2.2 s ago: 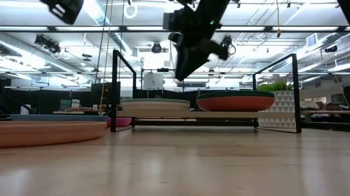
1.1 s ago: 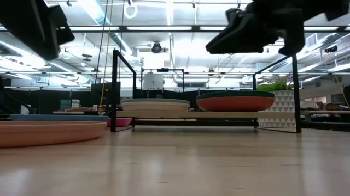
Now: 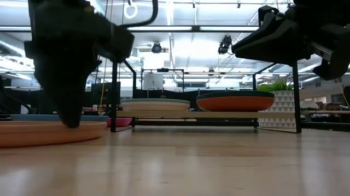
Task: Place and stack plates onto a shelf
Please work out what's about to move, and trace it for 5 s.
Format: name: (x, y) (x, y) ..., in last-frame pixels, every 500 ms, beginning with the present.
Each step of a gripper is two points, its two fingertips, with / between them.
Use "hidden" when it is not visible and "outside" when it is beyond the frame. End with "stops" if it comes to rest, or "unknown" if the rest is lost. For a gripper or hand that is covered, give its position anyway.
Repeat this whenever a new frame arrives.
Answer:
salmon orange plate: (30, 133) (46, 132) (110, 82) (174, 32) (168, 73) (154, 93) (155, 97) (155, 99) stops
robot's left gripper: (70, 127)/(73, 127) (66, 136)/(66, 136) (119, 21)/(119, 20) (184, 1)/(184, 1) (172, 65)/(172, 65) (159, 90)/(159, 90) (161, 87)/(163, 88) (153, 91)/(155, 93) (163, 60)/(166, 60) (118, 24)/(120, 24) (81, 48)/(82, 46)
robot's right gripper: (235, 54)/(232, 51) (235, 55)/(233, 52) (236, 56)/(233, 53) (236, 56)/(233, 54) (248, 56)/(244, 53) (253, 56)/(249, 53) stops

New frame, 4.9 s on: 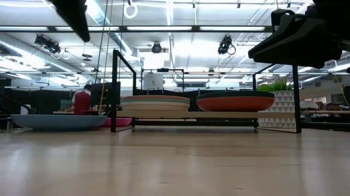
blue plate: (59, 122) (59, 122) (59, 122) (59, 122) (87, 93) (114, 64) (149, 47) (194, 47) (219, 57) (231, 74) (234, 93)
robot's left gripper: (89, 43)/(90, 41) (51, 87)/(52, 87) (52, 108)/(53, 109) (43, 122)/(43, 124) (54, 103)/(54, 103) (111, 41)/(111, 41) (153, 37)/(153, 37) (192, 39)/(192, 39) (212, 57)/(212, 57) (224, 64)/(224, 64) (221, 81)/(220, 84)
robot's right gripper: (253, 59)/(249, 56) (253, 58)/(249, 55) (253, 58)/(249, 55) (253, 58)/(249, 55) (253, 58)/(249, 55) (253, 58)/(249, 55) (252, 59)/(249, 56) (272, 46)/(268, 44) outside outside outside

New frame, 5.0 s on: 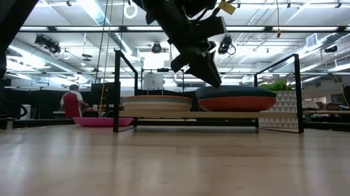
pink plate: (103, 122) (103, 122) (103, 122) (103, 122) (103, 122) (103, 122) (103, 122) (100, 122) (95, 123) (90, 123) (87, 119)
robot's left gripper: (221, 82)/(220, 85) (212, 75)/(212, 79) (216, 50)/(216, 52) (146, 41)/(141, 32) (129, 18)/(128, 15) (107, 61)/(108, 63) (101, 100)/(102, 101) (91, 111)/(95, 113) (77, 120)/(81, 122) (86, 115)/(90, 115) (88, 116)/(90, 116)
robot's right gripper: outside outside outside (349, 43)/(333, 41) (305, 66)/(293, 63) (294, 62)/(283, 60) (295, 62)/(284, 60) (295, 63)/(284, 61) (295, 62)/(284, 61) (295, 62)/(284, 61) (300, 62)/(288, 60)

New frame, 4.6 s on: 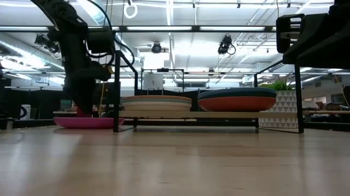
pink plate: (89, 123) (86, 117) (83, 111) (88, 97) (126, 50) (149, 36) (170, 40) (190, 48) (220, 62) (234, 84) (236, 90)
robot's left gripper: (87, 115)/(90, 114) (85, 119)/(86, 120) (80, 123)/(80, 123) (100, 90)/(100, 90) (135, 43)/(135, 43) (154, 21)/(154, 21) (166, 25)/(166, 25) (191, 38)/(191, 38) (222, 57)/(222, 57) (227, 72)/(227, 74) (217, 77)/(219, 80)
robot's right gripper: (296, 62)/(285, 61) (300, 62)/(288, 60) (300, 61)/(288, 60) (300, 62)/(288, 60) (299, 62)/(288, 60) (299, 62)/(288, 60) (299, 62)/(287, 60) (296, 60)/(285, 59) (303, 58)/(291, 56) (318, 53)/(304, 52) (317, 53)/(304, 52)

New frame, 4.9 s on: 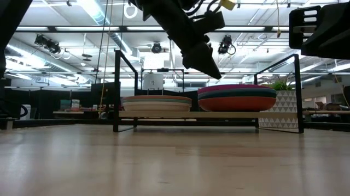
beige plate: hidden hidden hidden hidden hidden hidden hidden hidden hidden (9, 79) (70, 48)
robot's left gripper: (219, 73)/(220, 76) (216, 76)/(217, 80) (201, 54)/(201, 52) (113, 26)/(107, 5) outside outside outside outside outside outside (60, 5)/(60, 4)
robot's right gripper: (317, 53)/(304, 52) (318, 54)/(305, 53) (316, 58)/(303, 56) (304, 57)/(293, 53) (231, 41)/(229, 38) (200, 44)/(200, 42) (197, 44)/(197, 42) (197, 43)/(197, 41) (198, 44)/(197, 43) (199, 50)/(197, 49) (213, 58)/(210, 58)

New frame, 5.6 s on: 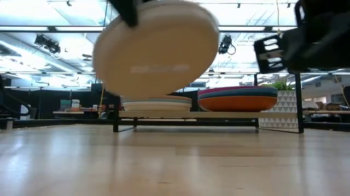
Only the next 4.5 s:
beige plate: (156, 50) (163, 60) (170, 71) (156, 90) (156, 95) stops
robot's left gripper: (134, 25)/(133, 25) (167, 41)/(166, 41) (165, 69)/(165, 69) (151, 91)/(151, 91) (155, 90)/(155, 91) (180, 79)/(182, 82) (178, 82)/(180, 87) (178, 37)/(180, 38) (140, 15)/(141, 12) (109, 12)/(109, 7)
robot's right gripper: (297, 61)/(283, 63) (342, 67)/(323, 70) outside/(340, 63) outside/(338, 61) outside/(339, 61) outside/(339, 61) outside/(338, 62) (332, 70)/(317, 69) (311, 36)/(300, 36) (313, 5)/(304, 10)

